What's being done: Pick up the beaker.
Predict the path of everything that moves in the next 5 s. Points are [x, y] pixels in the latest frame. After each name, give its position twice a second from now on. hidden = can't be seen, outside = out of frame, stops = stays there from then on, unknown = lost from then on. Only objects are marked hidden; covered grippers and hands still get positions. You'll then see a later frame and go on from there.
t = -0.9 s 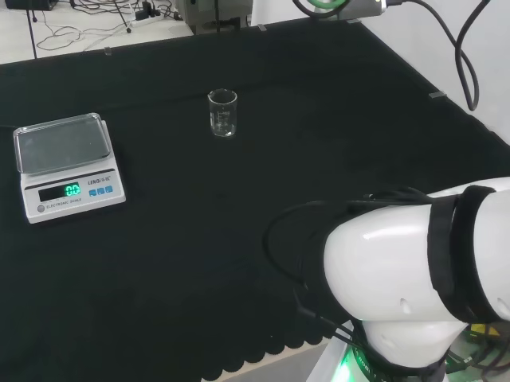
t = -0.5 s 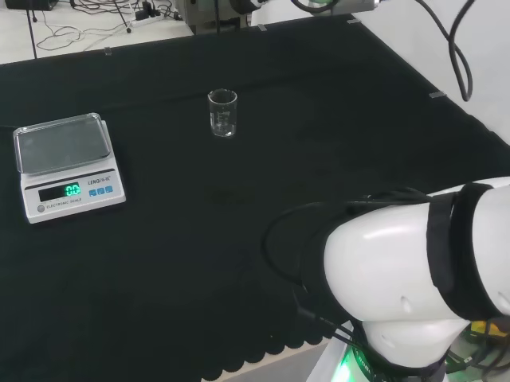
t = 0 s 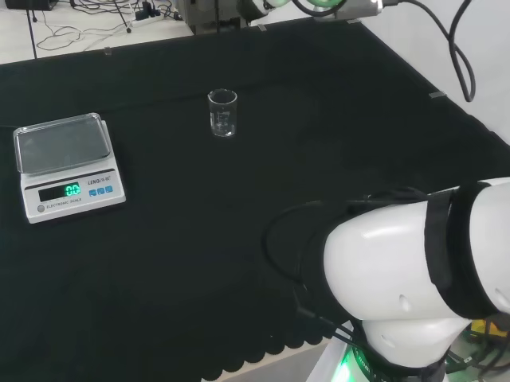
robot's hand: outside outside [241, 14] [235, 44] [223, 63] [215, 66] [214, 80] [216, 88] [208, 95] [206, 107] [211, 119]

